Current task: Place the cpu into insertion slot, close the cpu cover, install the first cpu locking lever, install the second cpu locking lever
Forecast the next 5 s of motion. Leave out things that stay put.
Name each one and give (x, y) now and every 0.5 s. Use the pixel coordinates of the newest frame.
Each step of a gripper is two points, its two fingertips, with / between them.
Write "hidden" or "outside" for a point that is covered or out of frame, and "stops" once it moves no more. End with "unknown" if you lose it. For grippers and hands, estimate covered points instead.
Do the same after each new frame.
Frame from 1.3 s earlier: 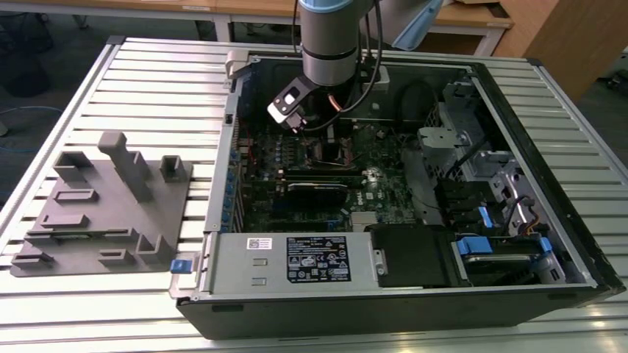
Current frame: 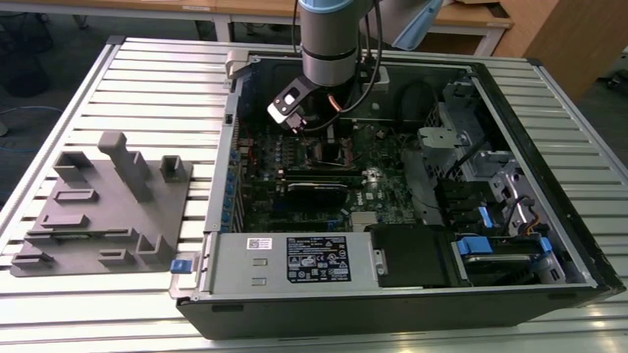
gripper: (330, 169)/(328, 152) (330, 169)/(328, 152) (330, 170)/(328, 151) (330, 169)/(328, 149) (330, 166)/(328, 146) (331, 163)/(329, 143) (331, 162)/(329, 142) (331, 162)/(329, 142) (331, 158)/(330, 147) (330, 154)/(330, 150) (330, 152)/(330, 152)

